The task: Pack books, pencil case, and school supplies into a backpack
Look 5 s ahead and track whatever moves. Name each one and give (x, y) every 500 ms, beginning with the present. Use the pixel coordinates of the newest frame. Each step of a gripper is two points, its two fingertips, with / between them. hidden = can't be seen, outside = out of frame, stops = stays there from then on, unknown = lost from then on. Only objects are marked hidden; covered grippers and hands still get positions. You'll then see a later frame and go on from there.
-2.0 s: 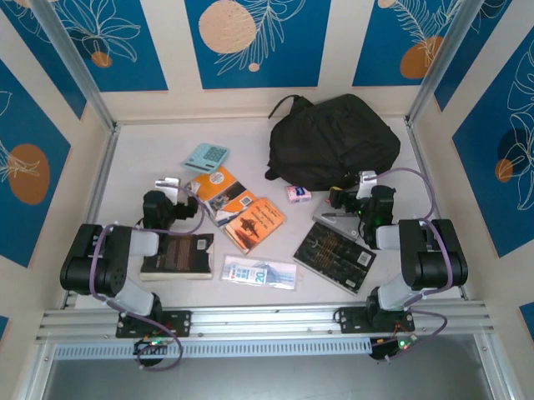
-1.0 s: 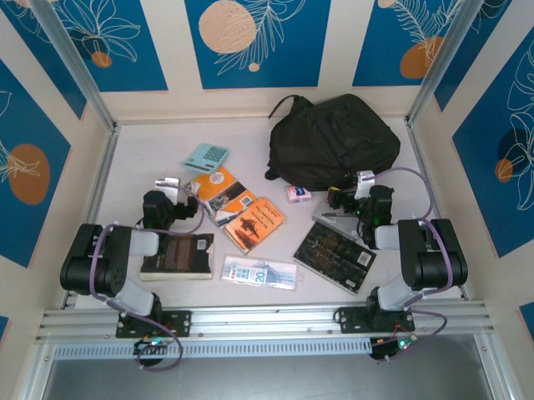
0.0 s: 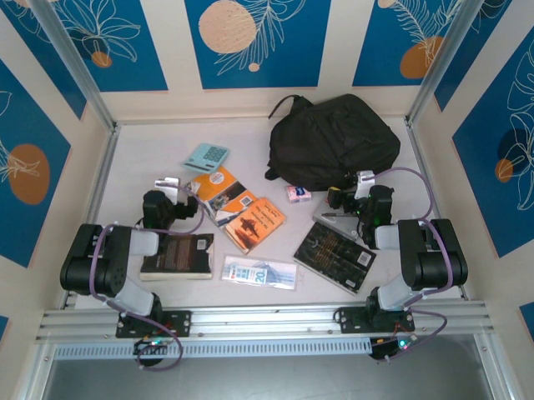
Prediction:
black backpack: (332, 143) (332, 143) (332, 143) (332, 143) (332, 143) (337, 140) (340, 141) (328, 155) (309, 170) (298, 179) (298, 179)
left gripper: (197, 210)/(199, 200) (218, 203)/(209, 191) (239, 197)/(220, 182) (235, 197)/(231, 190) (217, 189)/(213, 185) (218, 190)/(214, 186) (215, 191)/(211, 187) (217, 195)/(212, 190) (232, 201)/(228, 196) (253, 203)/(247, 198) (280, 199)/(273, 195)
right gripper: (329, 196)/(334, 189) (309, 188)/(326, 176) (289, 181)/(319, 163) (305, 175)/(315, 168) (275, 169)/(288, 164) (277, 159)/(282, 156) (291, 150)/(296, 147) (302, 153)/(306, 150) (304, 165)/(309, 161) (310, 178)/(314, 174) (318, 195)/(319, 189)

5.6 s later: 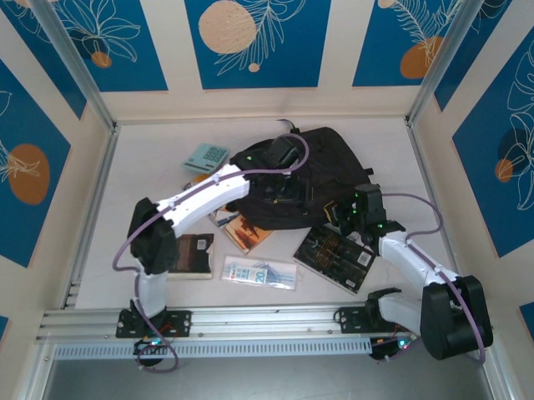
black backpack: (299, 179) (299, 180) (300, 181) (300, 181) (301, 182) (301, 182) (302, 182) (303, 183) (306, 183) (309, 181) (312, 180)
left gripper: (312, 195)/(305, 192) (311, 206)/(302, 202) (303, 209)/(297, 206) (306, 206)/(302, 203) (307, 203)/(303, 201) (306, 206)/(303, 203) (307, 208)/(303, 206) (304, 208)/(301, 206) (297, 207)/(293, 205) (288, 206)/(285, 203) (286, 205)/(282, 203)
right gripper: (328, 216)/(326, 207) (328, 217)/(326, 208) (329, 218)/(326, 209) (328, 217)/(326, 208) (328, 217)/(326, 208) (329, 218)/(326, 210) (329, 219)/(326, 211) (330, 220)/(327, 212) (335, 217)/(330, 206) (343, 212)/(333, 196) (339, 211)/(327, 193)

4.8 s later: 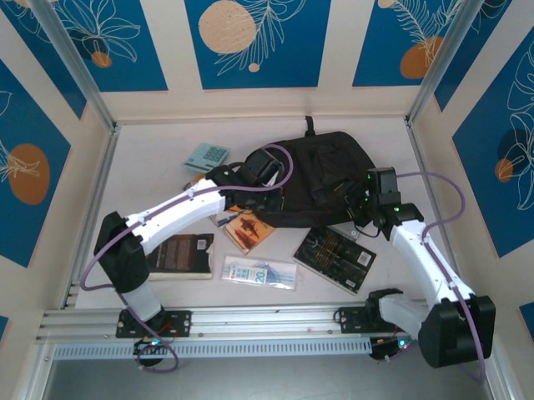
black backpack: (310, 179) (315, 181) (317, 182) (316, 184) (316, 186) (315, 189) (314, 192) (314, 192) (317, 190) (315, 185) (311, 188)
left gripper: (283, 205)/(279, 202) (291, 206)/(287, 204) (293, 208)/(288, 206) (287, 214)/(282, 212) (280, 219)/(275, 217) (285, 227)/(280, 225) (294, 232)/(288, 229) (289, 229)/(283, 227) (268, 222)/(263, 219) (282, 224)/(277, 221) (304, 226)/(298, 223)
right gripper: (347, 208)/(335, 190) (327, 216)/(315, 197) (319, 221)/(308, 202) (327, 223)/(315, 204) (335, 226)/(322, 206) (325, 240)/(310, 217) (312, 242)/(301, 223) (310, 238)/(306, 231) (315, 238)/(310, 231) (328, 226)/(322, 216) (341, 229)/(328, 207)

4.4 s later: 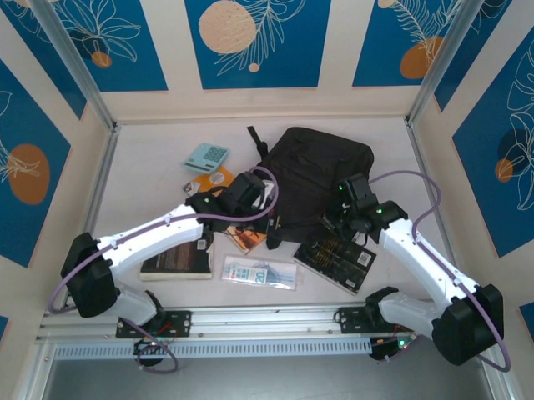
black backpack: (315, 185) (312, 187) (310, 189) (310, 189) (310, 189) (309, 188) (310, 192) (311, 196) stops
left gripper: (278, 223)/(273, 221) (300, 225)/(293, 223) (309, 227)/(302, 224) (304, 226)/(298, 223) (290, 221)/(285, 219) (277, 217)/(271, 215) (289, 222)/(283, 220) (300, 227)/(294, 224) stops
right gripper: (325, 225)/(321, 218) (339, 229)/(327, 209) (331, 242)/(319, 218) (325, 238)/(323, 231) (329, 235)/(326, 228) (333, 233)/(329, 225) (330, 238)/(321, 220) (327, 242)/(314, 218) (324, 246)/(313, 222) (334, 252)/(320, 223) (329, 261)/(310, 221)

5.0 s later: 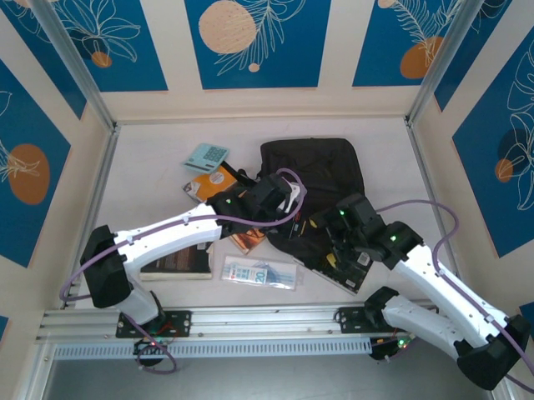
black backpack: (313, 199) (313, 198) (313, 196) (314, 194) (309, 190) (306, 188) stops
left gripper: (302, 229)/(296, 227) (302, 229)/(296, 227) (300, 228)/(294, 226) (289, 223)/(282, 220) (291, 218)/(285, 215) (299, 216)/(293, 213) (305, 218)/(299, 215) (305, 221)/(299, 219) (296, 218)/(290, 215) (285, 213)/(279, 210) (281, 208)/(274, 206)
right gripper: (329, 261)/(310, 221) (321, 252)/(312, 231) (320, 244)/(315, 234) (328, 240)/(323, 232) (339, 235)/(331, 222) (343, 233)/(333, 213) (334, 236)/(325, 215) (321, 235)/(314, 220) (318, 233)/(312, 222) stops

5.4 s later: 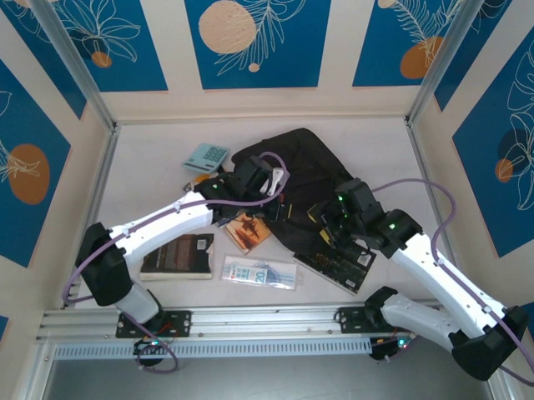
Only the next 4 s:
black backpack: (302, 190) (301, 194) (299, 195) (298, 195) (297, 195) (295, 196) (294, 196) (292, 197) (290, 191)
left gripper: (290, 212)/(284, 211) (292, 215)/(285, 213) (291, 215)/(285, 212) (289, 213)/(282, 211) (286, 212)/(280, 210) (283, 212)/(277, 210) (274, 208)/(267, 206) (261, 201)/(256, 199) (257, 190)/(252, 188)
right gripper: (322, 236)/(309, 212) (314, 241)/(303, 218) (313, 242)/(301, 219) (307, 234)/(310, 217) (293, 231)/(304, 216) (286, 232)/(292, 221) (283, 232)/(288, 226) (282, 234)/(287, 228) (288, 223)/(294, 216)

